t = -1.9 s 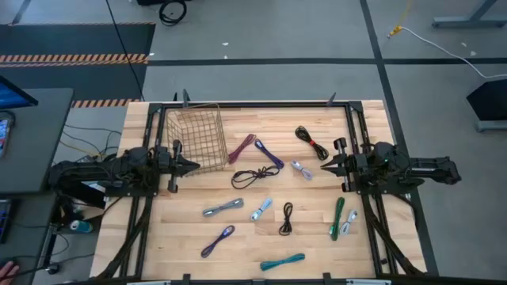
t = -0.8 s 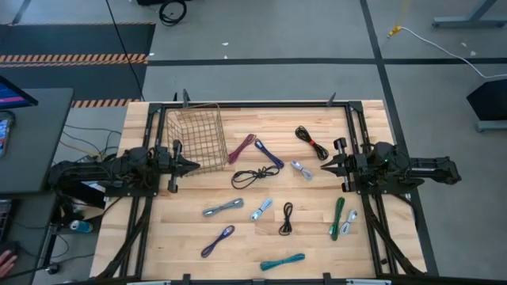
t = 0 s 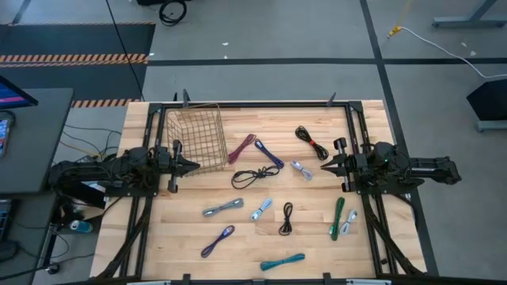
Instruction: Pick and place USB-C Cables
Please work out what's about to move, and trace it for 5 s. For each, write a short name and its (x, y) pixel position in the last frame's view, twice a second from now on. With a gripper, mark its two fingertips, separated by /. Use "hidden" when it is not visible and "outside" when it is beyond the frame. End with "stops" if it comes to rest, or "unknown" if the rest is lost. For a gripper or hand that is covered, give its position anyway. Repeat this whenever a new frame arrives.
robot's left gripper: (201, 166)/(200, 167) (201, 166)/(200, 167) (201, 166)/(200, 167) (201, 166)/(201, 167) (200, 164)/(200, 165) (198, 162)/(198, 162) (182, 149)/(181, 150) (178, 148)/(178, 149) (174, 144)/(174, 145) (159, 135)/(159, 136) (171, 116)/(172, 126)
robot's right gripper: (320, 167)/(320, 166) (320, 167)/(320, 166) (320, 167)/(320, 166) (320, 167)/(320, 166) (323, 164)/(323, 163) (352, 151)/(351, 150) (356, 138)/(355, 136) (357, 137)/(356, 136) (357, 137)/(356, 135) (371, 131)/(370, 129) (342, 105)/(343, 100)

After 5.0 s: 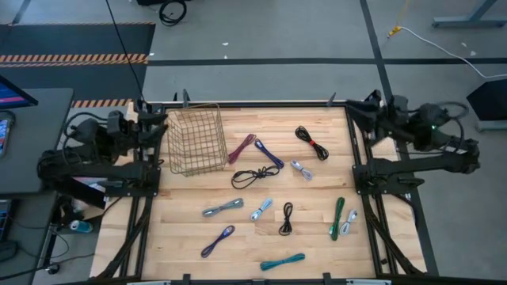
black cable with red strap: (312, 142) (312, 142) (312, 142) (312, 142) (312, 142) (312, 142) (299, 132) (279, 115) (261, 114) (251, 127) (249, 131)
robot's left gripper: (171, 116)/(172, 126) (182, 113)/(184, 121) (184, 112)/(187, 120) (184, 113)/(187, 122) (186, 115)/(188, 124) (186, 115)/(188, 124) (186, 116)/(188, 124) (198, 116)/(201, 124) (230, 115)/(233, 125) (239, 115)/(240, 124) (238, 110)/(240, 119)
robot's right gripper: (342, 105)/(343, 100) (330, 118)/(334, 113) (324, 145)/(330, 140) (309, 142)/(316, 136) (315, 153)/(322, 148) (316, 159)/(322, 155) (312, 154)/(313, 153) (280, 118)/(280, 118) (269, 129)/(269, 129) (260, 141)/(260, 140) (258, 143)/(259, 143)

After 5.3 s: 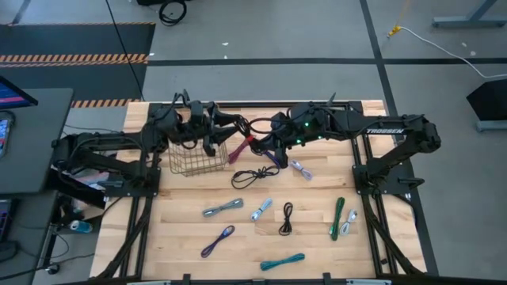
black cable with red strap: (249, 136) (245, 137) (241, 138) (238, 138) (238, 134) (239, 133) (220, 134) (202, 138) (196, 147) (203, 149) (208, 149)
robot's left gripper: (241, 118)/(240, 128) (242, 123)/(240, 136) (241, 120)/(240, 134) (245, 121)/(244, 134) (243, 123)/(243, 125) (244, 123)/(244, 125) (237, 126)/(238, 127) (203, 129)/(204, 129) (198, 141)/(200, 141) (197, 140)/(204, 141) (224, 115)/(231, 120)
robot's right gripper: (256, 146)/(256, 146) (258, 138)/(258, 138) (257, 141)/(257, 140) (246, 150)/(246, 149) (248, 148)/(248, 145) (252, 143)/(252, 130) (282, 122)/(281, 107) (281, 124)/(281, 110) (279, 125)/(279, 110) (279, 126)/(279, 111) (286, 133)/(288, 121)

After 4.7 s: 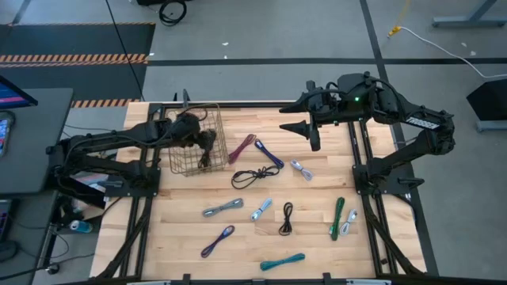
loosely bundled black cable: (254, 177) (254, 177) (254, 177) (254, 177) (254, 177) (255, 174) (254, 170) (266, 139) (270, 115) (262, 114) (255, 112)
robot's left gripper: (204, 133)/(213, 136) (230, 114)/(234, 119) (229, 114)/(232, 120) (221, 116)/(225, 123) (217, 118)/(221, 125) (217, 118)/(221, 125) (217, 118)/(221, 125) (218, 113)/(221, 120) (223, 110)/(223, 118) (241, 112)/(240, 120) (244, 119)/(241, 129)
robot's right gripper: (280, 127)/(280, 112) (285, 142)/(288, 131) (276, 168)/(277, 157) (267, 178)/(267, 167) (265, 176)/(264, 166) (266, 180)/(266, 170) (264, 177)/(264, 174) (268, 158)/(269, 155) (277, 129)/(278, 125) (261, 135)/(262, 131) (261, 127)/(262, 122)

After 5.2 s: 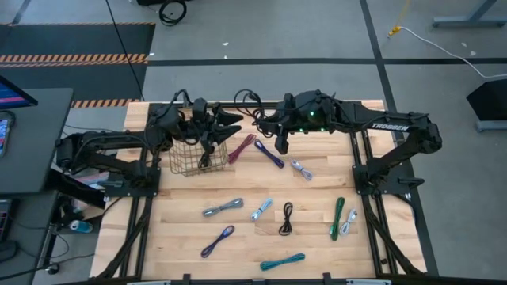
loosely bundled black cable: (253, 112) (250, 113) (242, 118) (236, 121) (235, 121) (236, 122) (235, 121) (205, 123) (189, 137) (191, 145) (195, 147)
robot's left gripper: (243, 117)/(241, 127) (245, 112)/(244, 122) (245, 112)/(243, 121) (245, 112)/(245, 121) (245, 116)/(245, 117) (245, 116)/(245, 117) (246, 116)/(246, 117) (215, 115)/(215, 115) (196, 128)/(197, 128) (198, 136)/(199, 136) (202, 136)/(203, 137)
robot's right gripper: (259, 127)/(260, 123) (259, 127)/(260, 123) (247, 135)/(248, 131) (241, 136)/(241, 132) (241, 136)/(241, 132) (240, 143)/(242, 128) (264, 129)/(264, 111) (277, 128)/(277, 111) (274, 129)/(275, 112) (274, 132)/(274, 115) (275, 134)/(274, 117)

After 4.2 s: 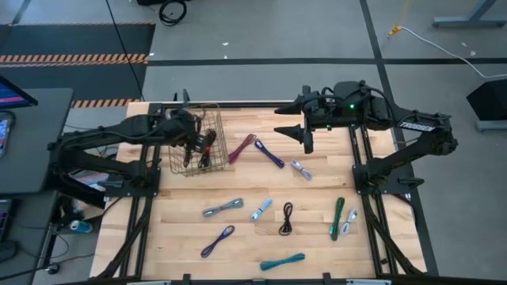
loosely bundled black cable: (189, 144) (193, 146) (196, 147) (200, 149) (199, 146) (203, 148) stops
robot's left gripper: (199, 135)/(199, 136) (200, 133)/(201, 134) (204, 139)/(205, 140) (204, 139)/(209, 141) (222, 136)/(229, 138) (243, 123)/(246, 127) (233, 109)/(232, 117) (234, 115)/(231, 122) stops
robot's right gripper: (274, 130)/(275, 113) (275, 133)/(274, 116) (275, 135)/(275, 118) (276, 136)/(275, 119) (278, 138)/(278, 121) (285, 141)/(288, 128) (290, 149)/(294, 136) (300, 169)/(305, 158) (299, 176)/(305, 165) (298, 172)/(304, 162) (297, 173)/(300, 167)

